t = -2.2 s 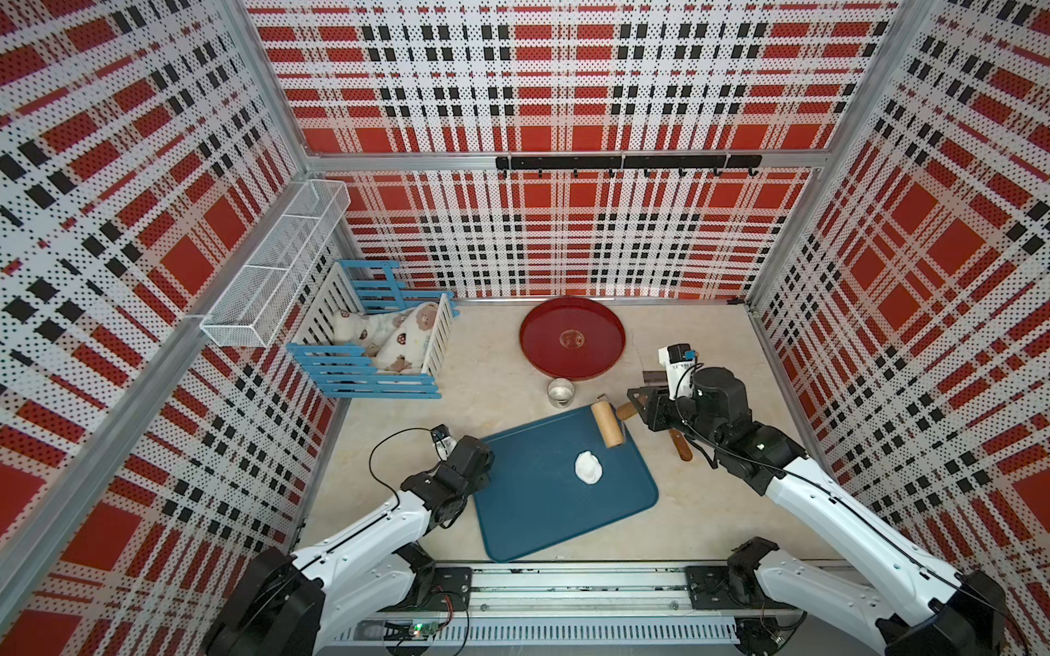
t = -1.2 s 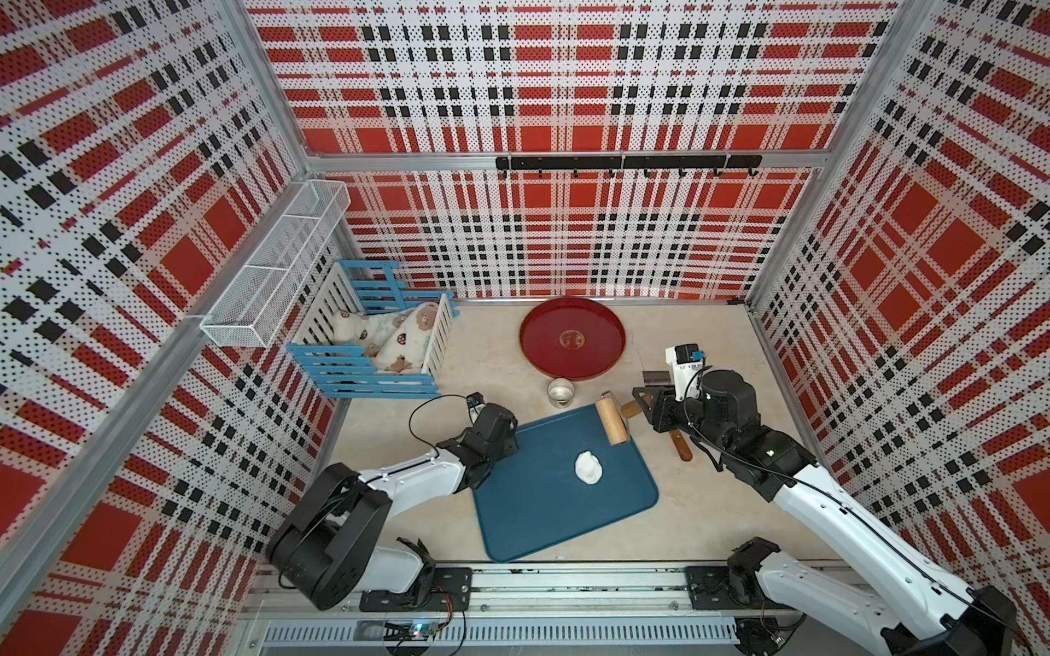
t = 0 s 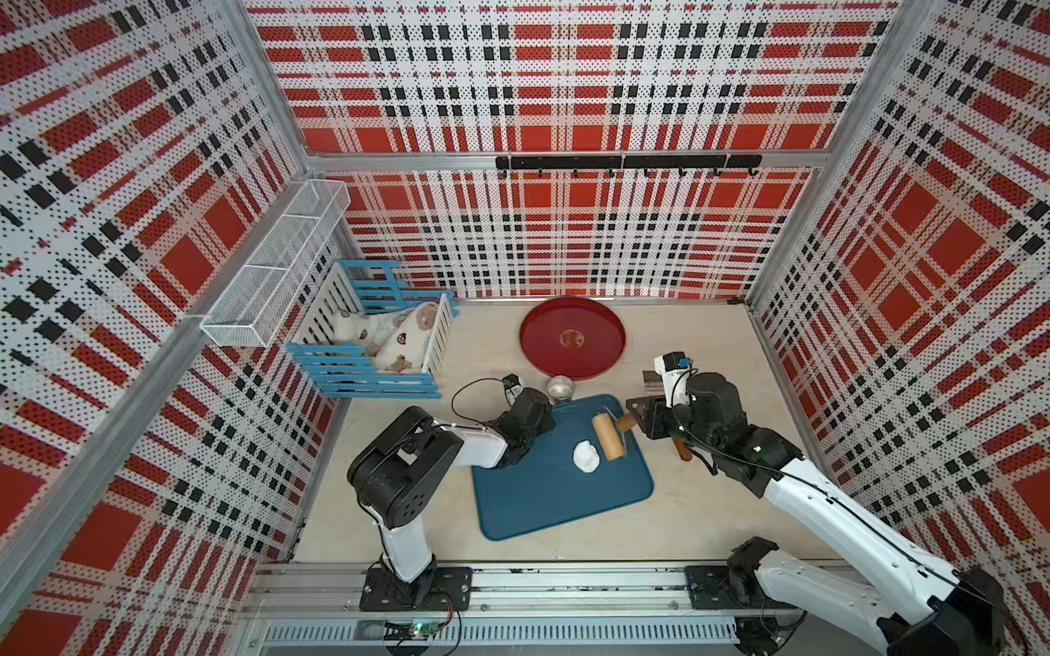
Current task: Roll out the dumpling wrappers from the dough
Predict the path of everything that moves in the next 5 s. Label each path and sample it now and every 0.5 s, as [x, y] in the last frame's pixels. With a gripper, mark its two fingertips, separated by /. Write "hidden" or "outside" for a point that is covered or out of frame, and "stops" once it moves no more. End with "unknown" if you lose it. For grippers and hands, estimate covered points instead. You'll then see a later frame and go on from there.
robot's left gripper: [536, 413]/[547, 409] [513, 425]/[544, 409] [478, 459]/[511, 436] [466, 475]/[501, 452] [478, 479]/[511, 461] stops

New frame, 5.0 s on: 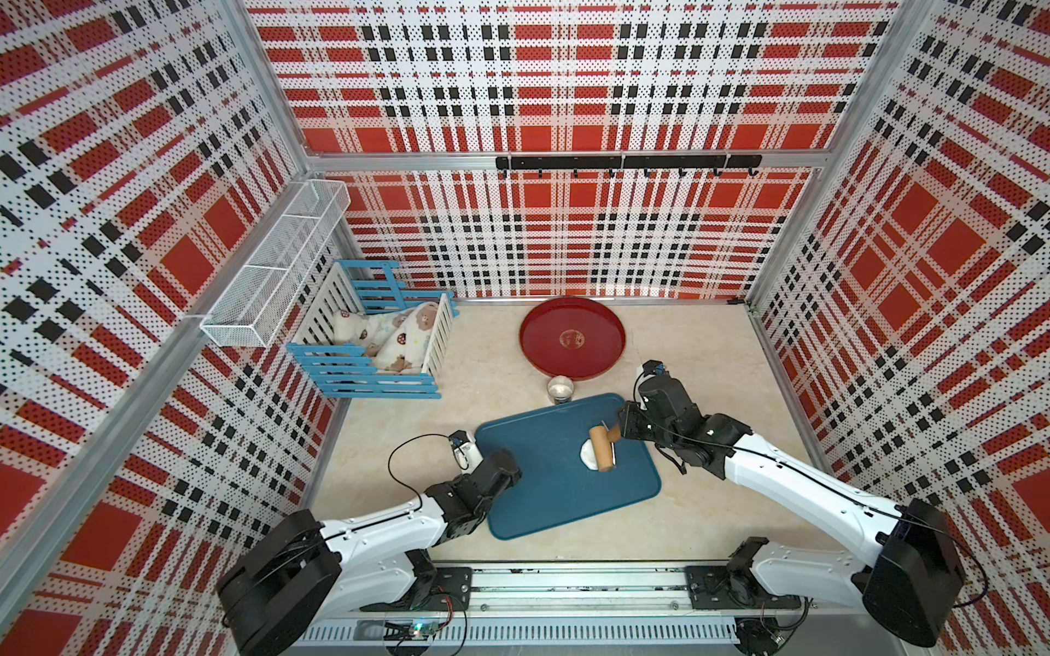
robot's left gripper: [479, 473]/[510, 454] [479, 473]/[510, 454] [479, 473]/[509, 454] [478, 472]/[506, 454] [478, 470]/[499, 456] [479, 466]/[491, 458] stops

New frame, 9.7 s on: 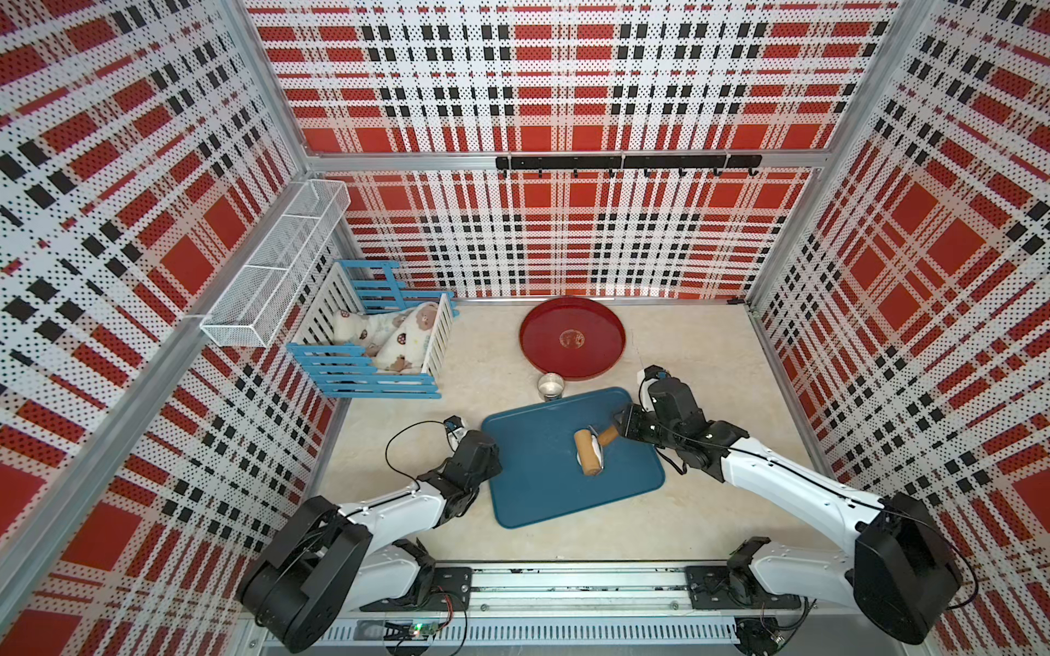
wooden dough roller: [599, 444] [594, 446] [605, 441] [618, 440] [628, 438] [628, 438] [623, 438] [621, 438] [618, 438] [614, 439] [608, 441]
white dough: [592, 451] [587, 450] [593, 449] [603, 448] [615, 445] [615, 445] [609, 446] [606, 446] [603, 447] stops
robot's right gripper: [612, 420]/[621, 422] [607, 420]/[616, 422] [613, 414]/[623, 416] [630, 414]/[640, 416] [638, 415]/[649, 416] [635, 414]/[645, 416] [628, 413]/[638, 414] [628, 415]/[638, 416] [626, 415]/[636, 416] [622, 418]/[632, 419] [619, 419]/[628, 421]

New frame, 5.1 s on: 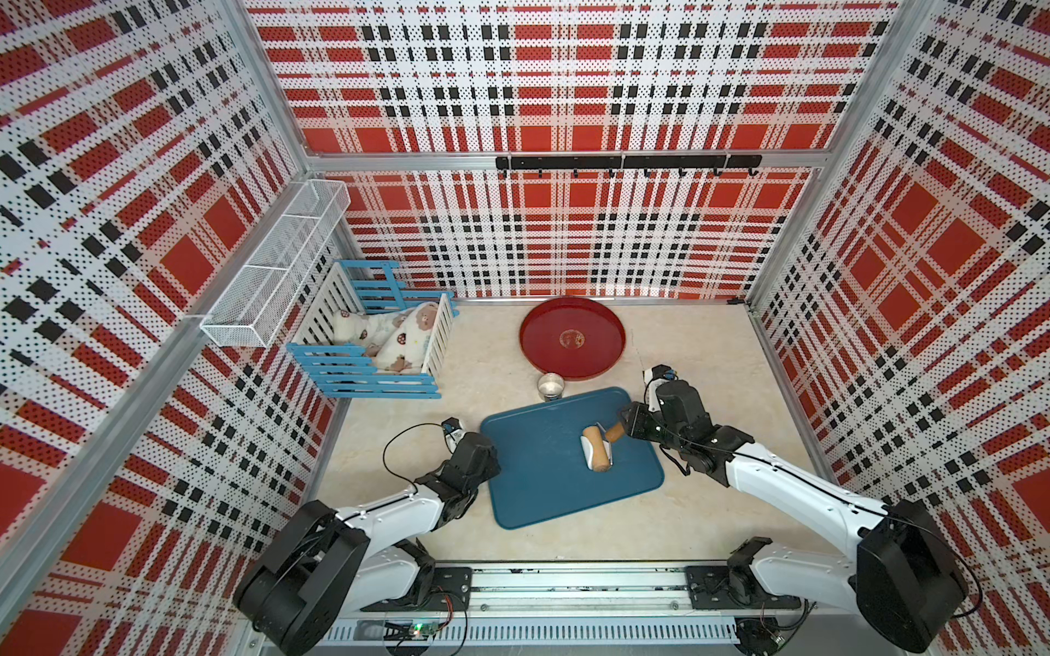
wooden dough roller: [607, 441] [604, 441] [599, 442] [595, 444] [591, 445] [584, 446] [578, 448] [574, 449] [570, 450] [564, 453] [560, 456]
robot's right gripper: [618, 420]/[627, 421] [615, 422]/[625, 424] [612, 424]/[621, 426] [607, 425]/[617, 427] [602, 425]/[611, 426] [596, 426]/[605, 428] [590, 429]/[599, 431] [584, 427]/[593, 428] [579, 425]/[589, 426] [571, 426]/[580, 427] [557, 420]/[567, 420]

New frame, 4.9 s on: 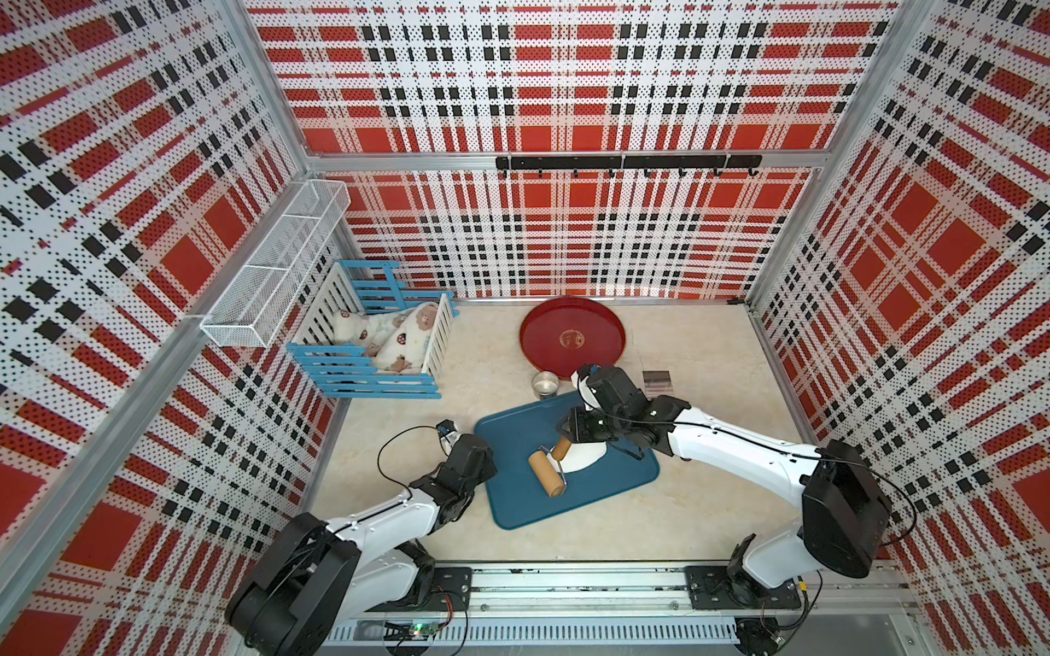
wooden dough roller: [556, 461] [576, 438] [614, 438] [612, 443] [600, 448] [581, 453] [574, 456] [567, 459] [582, 448] [619, 403] [634, 376]
robot's left gripper: [478, 457]/[481, 456] [476, 456]/[478, 455] [491, 456]/[493, 455] [492, 454]/[494, 453] [492, 454]/[494, 453] [492, 454]/[494, 453] [492, 454]/[494, 453] [492, 454]/[494, 453] [491, 454]/[493, 453] [487, 454]/[490, 452] [476, 447]/[498, 436]
robot's right gripper: [558, 427]/[568, 427] [583, 404]/[593, 404] [616, 408]/[627, 408] [619, 417]/[630, 417] [608, 424]/[618, 425] [592, 428]/[602, 429] [584, 429]/[594, 430] [576, 433]/[586, 434] [589, 427]/[599, 428] [629, 380]/[640, 382] [664, 345]/[673, 349]

